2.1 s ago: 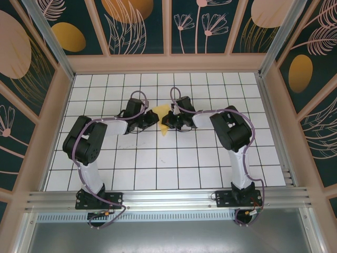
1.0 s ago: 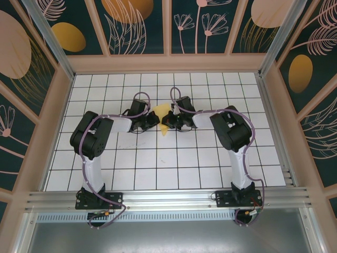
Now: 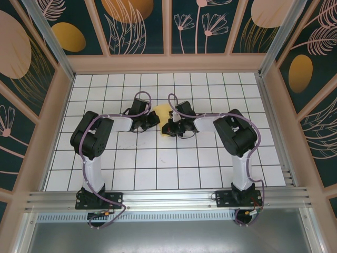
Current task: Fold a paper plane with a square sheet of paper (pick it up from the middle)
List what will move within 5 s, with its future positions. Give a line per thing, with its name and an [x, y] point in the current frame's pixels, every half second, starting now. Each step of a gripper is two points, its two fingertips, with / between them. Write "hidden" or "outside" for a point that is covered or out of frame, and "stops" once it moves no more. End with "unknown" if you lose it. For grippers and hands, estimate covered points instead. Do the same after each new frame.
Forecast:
robot's left gripper: [158, 121]/[158, 121] [158, 121]/[158, 121] [158, 121]/[158, 121] [158, 121]/[158, 121] [158, 121]/[158, 121] [158, 121]/[158, 121] [159, 120]/[159, 120] [154, 119]/[155, 118] [160, 127]/[160, 127] [160, 131]/[160, 131] [160, 131]/[160, 131]
robot's right gripper: [162, 133]/[162, 133] [163, 134]/[163, 134] [162, 135]/[162, 135] [163, 135]/[163, 135] [166, 138]/[166, 138] [164, 123]/[164, 123] [165, 125]/[165, 125] stops

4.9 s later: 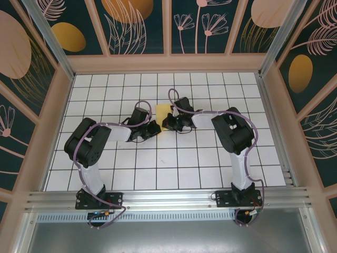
yellow sheet of paper: [164, 117] [164, 117] [164, 116] [165, 116] [165, 116] [165, 116] [167, 118] [170, 120] [173, 122] stops
robot's left gripper: [160, 131]/[160, 130] [160, 131]/[160, 131] [160, 131]/[160, 130] [159, 128]/[161, 127] [158, 122]/[161, 121] [157, 122]/[160, 121] [155, 121]/[159, 119] [148, 116]/[160, 114] [143, 119]/[158, 121] [152, 120]/[164, 128] [161, 122]/[169, 132]
robot's right gripper: [163, 126]/[163, 126] [166, 125]/[166, 125] [176, 116]/[176, 116] [176, 115]/[180, 116] [172, 118]/[176, 121] [167, 119]/[171, 121] [169, 119]/[169, 119] [174, 117]/[174, 117] [175, 122]/[175, 122] stops

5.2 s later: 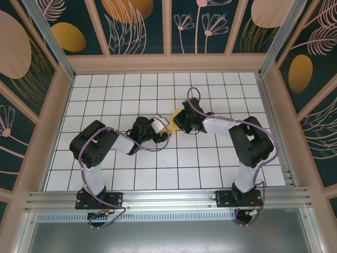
robot's left gripper: [163, 122]/[170, 131] [166, 123]/[170, 129] [166, 125]/[169, 130] [167, 126]/[169, 130] [168, 129]/[169, 131] [169, 130]/[170, 130] [168, 128]/[169, 129] [166, 129]/[168, 129] [167, 130]/[169, 130] [160, 125]/[165, 125] [163, 127]/[167, 126]
robot's right gripper: [175, 122]/[175, 122] [174, 123]/[174, 123] [173, 124]/[173, 124] [172, 125]/[172, 125] [173, 117]/[178, 123] [180, 120]/[186, 123] [174, 120]/[179, 122] stops

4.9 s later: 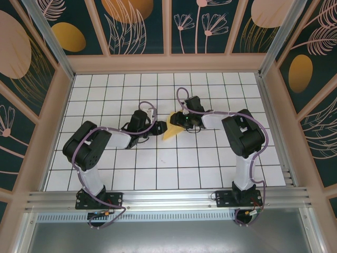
robot's left gripper: [162, 126]/[167, 126] [164, 131]/[166, 130] [164, 135]/[166, 134] [163, 136]/[167, 135] [163, 136]/[166, 136] [164, 135]/[165, 135] [165, 137]/[166, 137] [163, 133]/[166, 132] [169, 125]/[170, 125] [169, 129]/[170, 129] [168, 130]/[169, 130]

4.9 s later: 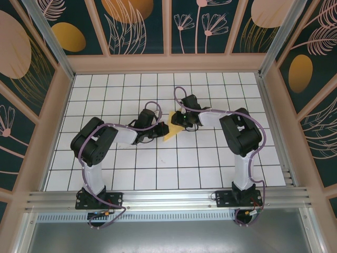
robot's left gripper: [168, 130]/[169, 130] [167, 129]/[168, 129] [164, 124]/[166, 123] [171, 126]/[171, 126] [168, 130]/[169, 129] stops

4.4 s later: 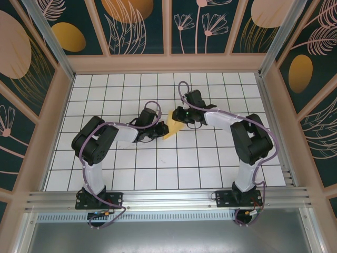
robot's right gripper: [174, 117]/[176, 118] [172, 126]/[173, 126] [175, 124]/[175, 124] [172, 124]/[173, 124] [171, 125]/[171, 125] [176, 117]/[177, 118] [184, 108]/[185, 108] [177, 111]/[178, 111] [176, 113]/[177, 113] [186, 102]/[186, 103] [171, 118]/[172, 118]

